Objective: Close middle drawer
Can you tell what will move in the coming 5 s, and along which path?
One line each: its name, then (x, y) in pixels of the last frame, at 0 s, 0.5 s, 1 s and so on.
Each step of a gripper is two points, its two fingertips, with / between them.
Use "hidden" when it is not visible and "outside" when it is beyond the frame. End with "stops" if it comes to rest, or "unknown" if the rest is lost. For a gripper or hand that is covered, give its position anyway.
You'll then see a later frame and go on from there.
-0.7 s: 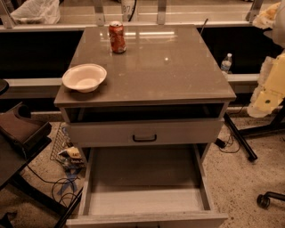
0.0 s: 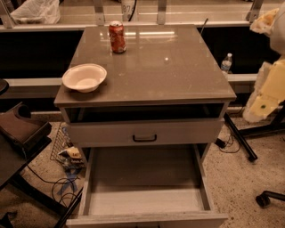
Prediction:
robot gripper: (251, 28)/(247, 118) (244, 65)/(233, 150) (237, 102)/(219, 182) (230, 132)/(207, 206) (227, 136)/(204, 208) (235, 141)/(217, 207) (243, 151)/(228, 212) (250, 164)/(238, 220) (257, 176)/(248, 226) (253, 189)/(245, 226) (243, 218)/(238, 226)

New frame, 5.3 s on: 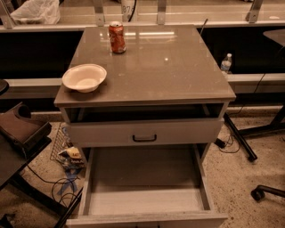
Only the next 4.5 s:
grey drawer with black handle: (146, 188) (146, 188) (146, 188) (146, 188) (146, 188) (146, 185) (146, 181) (145, 169) (144, 161) (144, 154)
robot gripper: outside outside outside outside (186, 226)/(186, 226) (178, 224)/(178, 226) (176, 218)/(177, 221) (174, 204)/(174, 207) (168, 187)/(168, 191) (168, 187)/(168, 190)

